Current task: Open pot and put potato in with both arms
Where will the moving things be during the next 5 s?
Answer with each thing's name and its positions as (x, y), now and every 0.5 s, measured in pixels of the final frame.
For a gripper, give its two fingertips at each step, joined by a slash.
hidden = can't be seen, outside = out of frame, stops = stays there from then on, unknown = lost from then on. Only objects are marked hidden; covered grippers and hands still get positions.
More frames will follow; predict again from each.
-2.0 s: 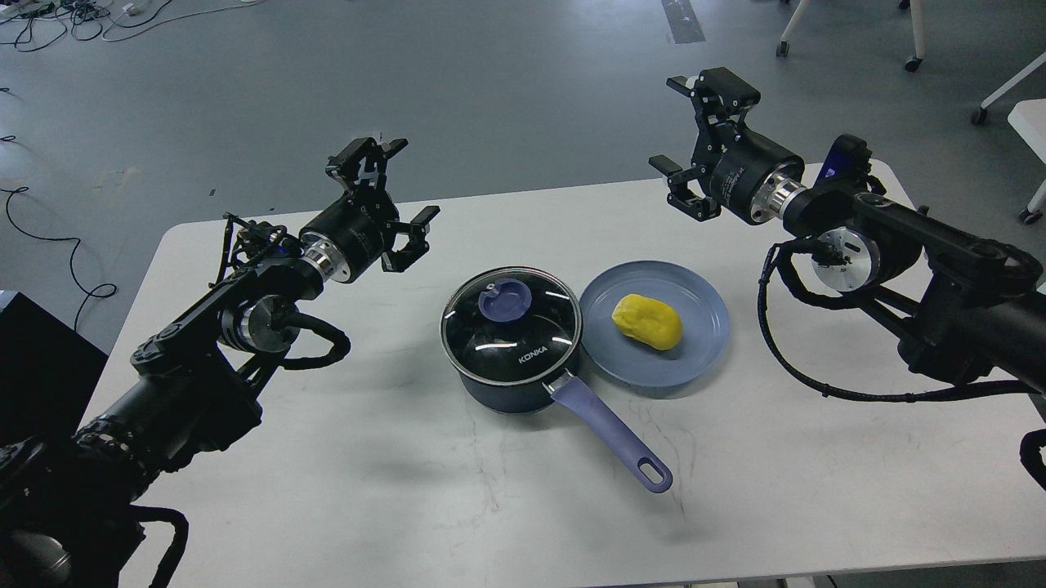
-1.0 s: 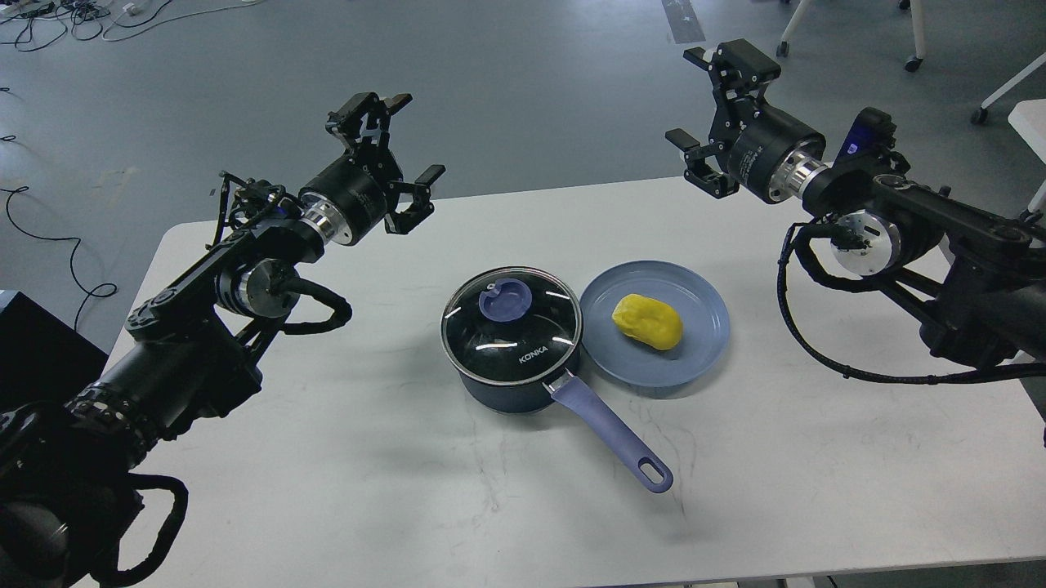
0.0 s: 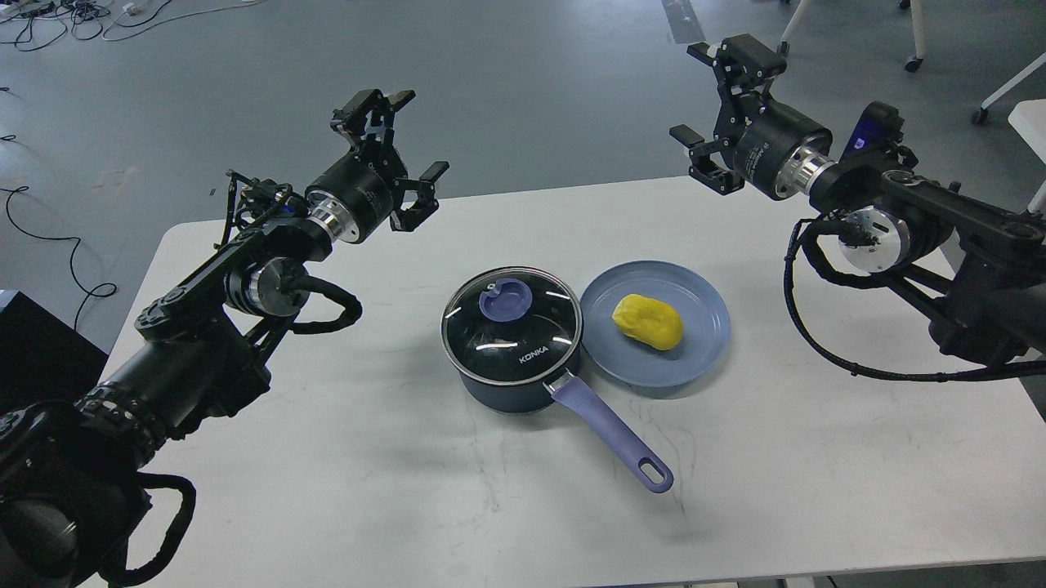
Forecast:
robot's left gripper: (409, 91)/(443, 155) (429, 21)/(442, 85) (558, 58)/(511, 65) (649, 215)/(607, 152) (580, 265)/(545, 201) (548, 293)/(513, 232) (560, 315)/(529, 250) (547, 332)/(516, 270) (548, 339)/(516, 279) (539, 328)/(510, 281) (533, 320)/(508, 283)
robot's right gripper: (688, 48)/(669, 125) (689, 50)/(671, 126) (691, 48)/(672, 124) (724, 43)/(699, 119) (751, 108)/(723, 178) (758, 112)/(730, 181) (762, 110)/(733, 179) (762, 107)/(733, 176) (767, 106)/(739, 175) (774, 106)/(745, 175) (784, 108)/(755, 176)

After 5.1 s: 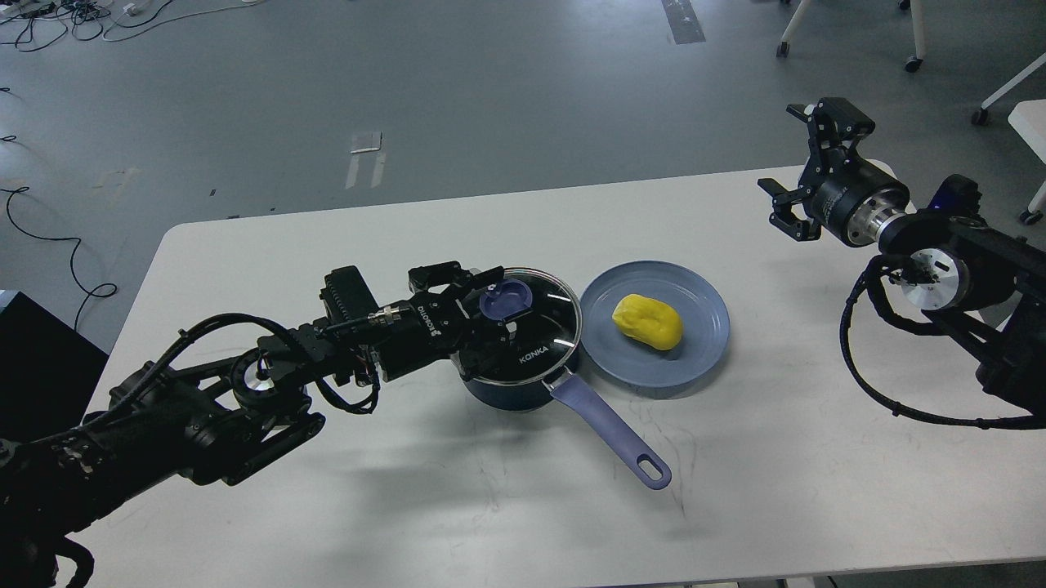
glass lid with blue knob: (512, 325) (513, 327) (512, 322) (471, 299) (378, 276) (323, 294) (320, 341) (319, 379) stops
robot's left gripper: (533, 326)/(509, 288) (533, 334)/(510, 297) (526, 327)/(505, 295) (507, 309)/(485, 276) (387, 260)/(359, 232) (315, 329)/(286, 312) (323, 367)/(293, 354) (332, 370)/(297, 356) (346, 373)/(300, 354) (350, 354)/(303, 338) (323, 247)/(275, 241)
robot's right gripper: (787, 108)/(758, 176) (791, 108)/(762, 176) (791, 105)/(762, 174) (791, 101)/(762, 170) (790, 94)/(761, 163) (790, 92)/(760, 162) (804, 90)/(774, 159) stops

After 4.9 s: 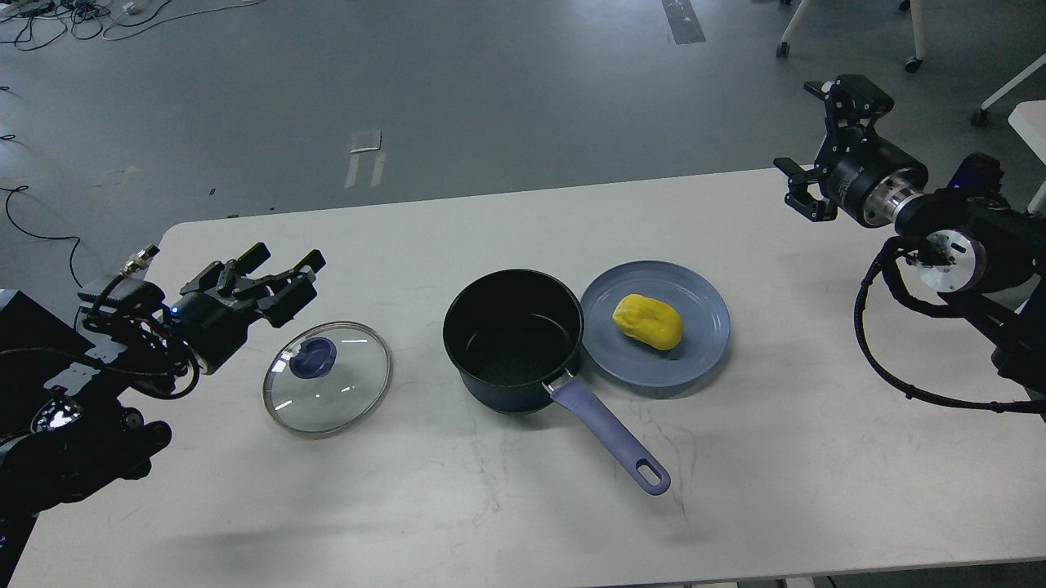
yellow potato: (647, 322) (647, 322) (647, 322) (647, 322) (647, 322) (638, 291) (608, 231) (558, 261) (516, 312) (511, 322) (509, 324)
robot's left gripper: (327, 266)/(279, 258) (314, 67)/(310, 119) (303, 47)/(324, 118) (324, 64)/(350, 135) (323, 66)/(351, 136) (328, 68)/(353, 138) (329, 70)/(353, 139) (327, 66)/(352, 135) (325, 61)/(350, 131) (322, 53)/(350, 123) (334, 48)/(372, 118)
robot's right gripper: (805, 85)/(775, 155) (734, 101)/(735, 162) (664, 261)/(705, 231) (649, 329)/(684, 289) (635, 341)/(665, 303) (637, 336)/(652, 317) (608, 267)/(622, 245) (502, 309)/(520, 275) (488, 306)/(524, 263) (486, 148)/(533, 142) outside/(616, 62)

